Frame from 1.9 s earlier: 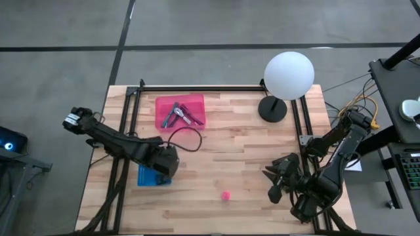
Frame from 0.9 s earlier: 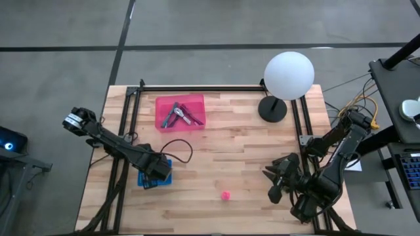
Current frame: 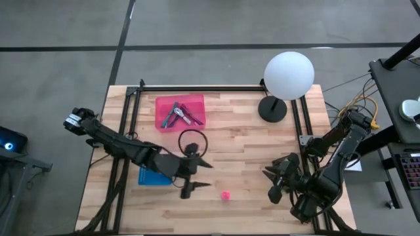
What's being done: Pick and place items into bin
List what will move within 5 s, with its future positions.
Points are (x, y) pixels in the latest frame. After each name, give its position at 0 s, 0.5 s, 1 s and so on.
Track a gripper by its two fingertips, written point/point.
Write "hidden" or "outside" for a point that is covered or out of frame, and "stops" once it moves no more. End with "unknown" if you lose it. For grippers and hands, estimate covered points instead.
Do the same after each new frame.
small pink cube: (225, 195) (225, 195) (225, 195) (225, 195) (224, 199) (226, 199) (226, 197) hidden hidden hidden (150, 168)
robot's left gripper: (210, 168)/(208, 183) (227, 185)/(224, 199) (230, 195)/(227, 208) (229, 191)/(227, 204) (229, 191)/(227, 204) (227, 193)/(224, 206) (228, 195)/(226, 202) (206, 185)/(204, 191) (170, 165)/(170, 171) (148, 164)/(148, 170) (165, 162)/(167, 174)

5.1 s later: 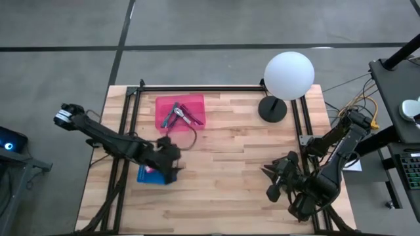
robot's left gripper: (178, 158)/(180, 169) (186, 135)/(186, 136) (167, 122)/(167, 122) (162, 130)/(162, 130) (161, 129)/(161, 129) (161, 129)/(161, 129) (161, 129)/(161, 129) (161, 128)/(161, 128) (163, 131)/(163, 131) (167, 139)/(167, 139) (167, 139)/(167, 139)
robot's right gripper: (262, 168)/(263, 166) (262, 168)/(263, 166) (262, 168)/(263, 166) (259, 163)/(260, 161) (246, 208)/(246, 207) (216, 166)/(215, 165) (242, 143)/(242, 143) (264, 135)/(264, 134) (267, 137)/(267, 136) (266, 139)/(266, 139) (266, 140)/(266, 140)

